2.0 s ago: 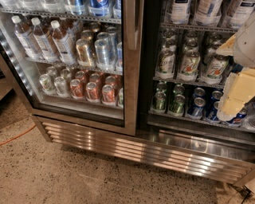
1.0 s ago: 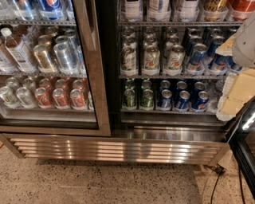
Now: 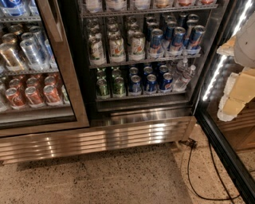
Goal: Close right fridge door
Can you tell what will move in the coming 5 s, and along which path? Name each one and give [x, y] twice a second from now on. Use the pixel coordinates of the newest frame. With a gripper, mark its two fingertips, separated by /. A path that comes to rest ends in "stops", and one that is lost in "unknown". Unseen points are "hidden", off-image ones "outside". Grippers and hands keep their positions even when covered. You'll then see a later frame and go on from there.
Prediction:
steel-framed glass fridge door: [233, 106] [231, 97] [229, 88] [214, 77] [173, 64] [127, 55] [103, 57] [100, 61] [101, 66] [102, 70] [103, 72]

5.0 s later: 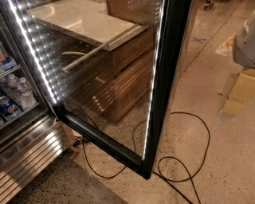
steel-framed glass fridge door: [103, 72] [103, 72] [103, 72] [103, 72] [103, 72] [103, 72] [103, 72] [103, 72] [132, 75] [163, 77] [167, 73]
robot gripper: [216, 52]/[223, 118] [212, 45]/[216, 105] [196, 40]/[195, 84] [190, 41]/[190, 85] [185, 43]/[184, 86] [182, 52]/[181, 81] [180, 59]/[180, 77] [180, 65]/[180, 73] [180, 67]/[181, 71] [181, 67]/[183, 71] [182, 68]/[184, 72]

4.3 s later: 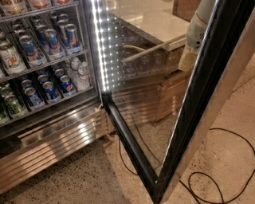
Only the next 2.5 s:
steel-framed glass fridge door: [161, 78] [165, 74] [169, 71] [180, 69] [189, 72] [193, 75]

